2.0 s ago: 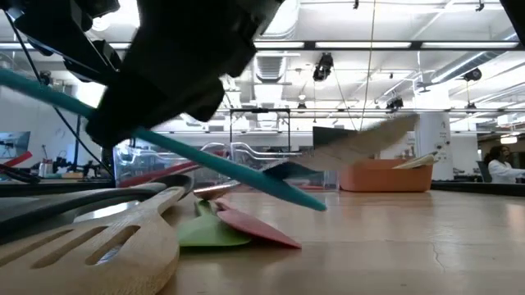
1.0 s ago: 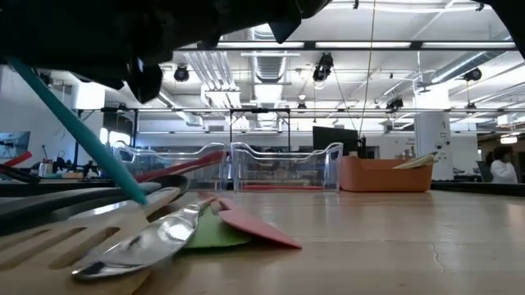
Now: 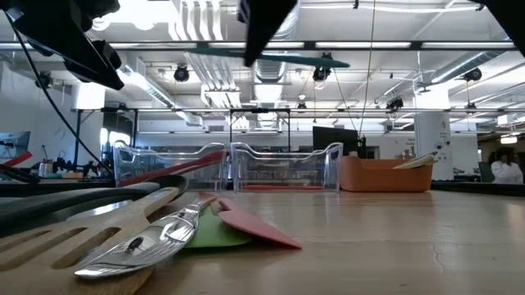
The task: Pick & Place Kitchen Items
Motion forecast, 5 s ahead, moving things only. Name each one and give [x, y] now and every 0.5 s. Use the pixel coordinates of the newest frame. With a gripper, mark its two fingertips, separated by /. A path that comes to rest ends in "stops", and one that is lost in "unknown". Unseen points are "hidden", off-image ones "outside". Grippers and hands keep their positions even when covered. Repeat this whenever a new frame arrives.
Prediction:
teal silicone spatula: [267, 57] [272, 81] [277, 104] [283, 132] [284, 154] [285, 167] [285, 177] [285, 185] stops
robot's right gripper: [249, 65]/[248, 65] [266, 78]/[266, 78] [262, 94]/[262, 94] [275, 136]/[274, 136] [276, 152]/[276, 152] [274, 167]/[274, 167] [280, 180]/[280, 180] [277, 179]/[276, 179] [278, 159]/[277, 160] [272, 123]/[272, 124] [272, 53]/[272, 53]

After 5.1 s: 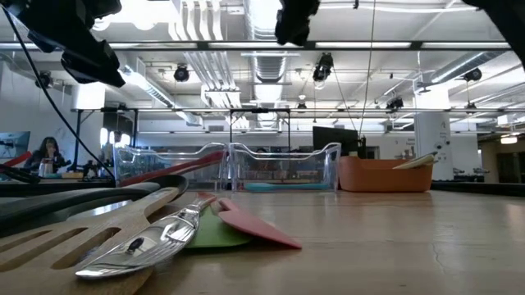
robot's left gripper: [122, 82]/[109, 63] [123, 80]/[110, 62] [128, 73]/[112, 53] [108, 95]/[90, 74] [89, 142]/[83, 120] [87, 177]/[84, 155] [81, 206]/[82, 189] [84, 230]/[89, 212] [94, 232]/[105, 223] [97, 229]/[111, 225] [112, 224]/[125, 226]
robot's right gripper: [281, 42]/[281, 42] [356, 31]/[356, 32] [396, 47]/[396, 47] [409, 71]/[409, 71] stops

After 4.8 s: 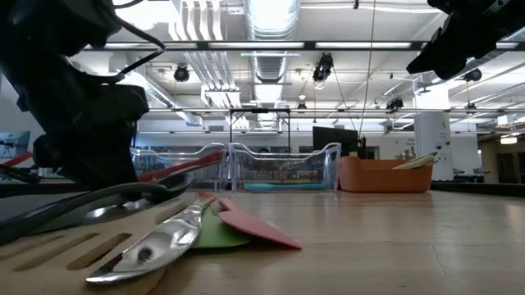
shiny metal spoon: [157, 244] [157, 244] [159, 246] [170, 246] stops
slotted wooden spatula: [90, 250] [90, 250] [78, 254] [62, 252] stops
gray serving spoon: [64, 206] [64, 206] [70, 202] [107, 183] [111, 171] [123, 127] [157, 116] [167, 121] [177, 138] [175, 166] [173, 168]
black serving spoon: [94, 197] [97, 193] [111, 185] [125, 185] stops
robot's left gripper: [114, 217]/[128, 216] [113, 232]/[122, 235] [126, 213]/[129, 213] [149, 183]/[151, 182] [163, 172]/[164, 170] [175, 123]/[176, 122] [191, 107]/[192, 108] [193, 113]/[194, 114] [199, 132]/[200, 133] [199, 155]/[201, 156] [194, 152]/[200, 156]
robot's right gripper: [409, 71]/[409, 71] [409, 71]/[409, 71] [409, 71]/[409, 71] [409, 70]/[409, 70] [409, 70]/[409, 71] [409, 71]/[409, 71] [409, 70]/[409, 71] [408, 70]/[408, 70] [405, 71]/[405, 71] [407, 79]/[407, 79] [408, 81]/[408, 81]

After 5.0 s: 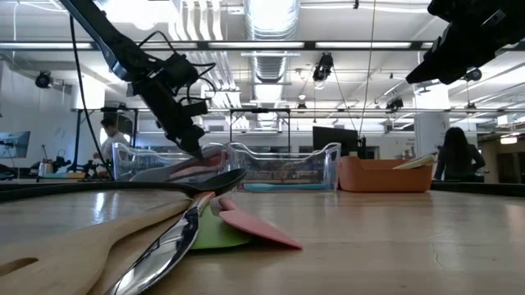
robot's left gripper: [194, 152]/[200, 156] [189, 119]/[196, 120] [190, 76]/[191, 64] [159, 91]/[153, 73] [135, 130]/[126, 107] [111, 160]/[99, 141] [122, 163]/[112, 153] [133, 141]/[119, 131] [145, 124]/[136, 116] [129, 141]/[120, 133] [120, 149]/[110, 143]
robot's right gripper: [408, 81]/[408, 81] [407, 80]/[407, 80] [395, 46]/[394, 46] outside outside outside outside/[295, 6] [242, 50]/[266, 78] [203, 116]/[237, 144] [208, 155]/[245, 162] [211, 179]/[262, 180]

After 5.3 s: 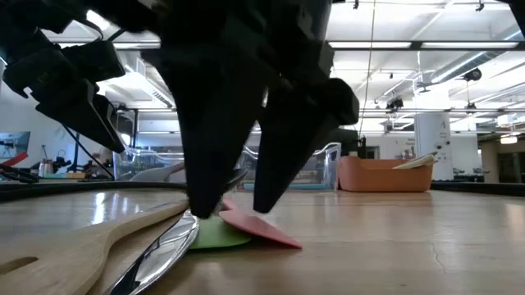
shiny metal spoon: [167, 248] [166, 248] [167, 238] [168, 245] [168, 247] [167, 247] [167, 247] [165, 248] [169, 244] [142, 247] [129, 252]
slotted wooden spatula: [62, 252] [62, 252] [60, 252] [58, 252] [58, 252] [58, 252] [58, 252] [58, 252] [50, 249] [21, 238] hidden
black serving spoon: [121, 185] [121, 185] [120, 186] [119, 186] [119, 186] [118, 187] [117, 188] [116, 188] [114, 189] stops
pink silicone spatula: [253, 225] [260, 225] [261, 226] [264, 226] [265, 226] [265, 227] [259, 226] [255, 226] [255, 218] [259, 205] [304, 199]
green silicone spatula: [212, 229] [214, 229] [215, 228] [214, 229] [212, 229] [211, 229] [210, 229] [208, 229] [210, 224] [195, 222] [173, 223]
robot's right gripper: [205, 212]/[259, 209] [228, 235]/[267, 227] [250, 233]/[257, 231] [262, 220]/[264, 219] [281, 223]/[293, 212] [248, 238]/[283, 220] [248, 267]/[276, 233] [233, 264]/[265, 229] [252, 268]/[272, 246] [284, 270]/[288, 266] [296, 261]/[297, 261]

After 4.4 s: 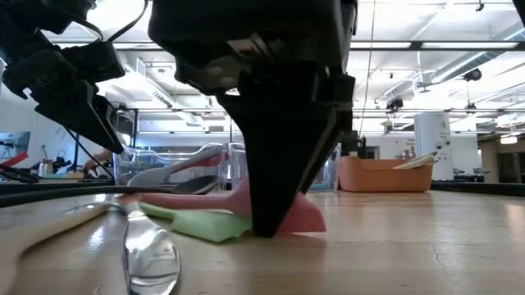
shiny metal spoon: [145, 246] [131, 251] [118, 256] stops
pink silicone spatula: [250, 206] [295, 201] [340, 195] [386, 125] [414, 79] [375, 82] [321, 95] [302, 117] [292, 141] [284, 164] [284, 170]
green silicone spatula: [199, 222] [178, 223] [156, 224] [152, 224] stops
robot's right gripper: [278, 271]/[285, 263] [294, 263]/[295, 262] [381, 224]/[381, 223] [435, 130]/[435, 130] [461, 74]/[462, 74] [399, 93]/[399, 93] [333, 103]/[334, 103] [321, 136]/[321, 136] [310, 148]/[310, 148] [308, 163]/[308, 163] [309, 170]/[309, 170]

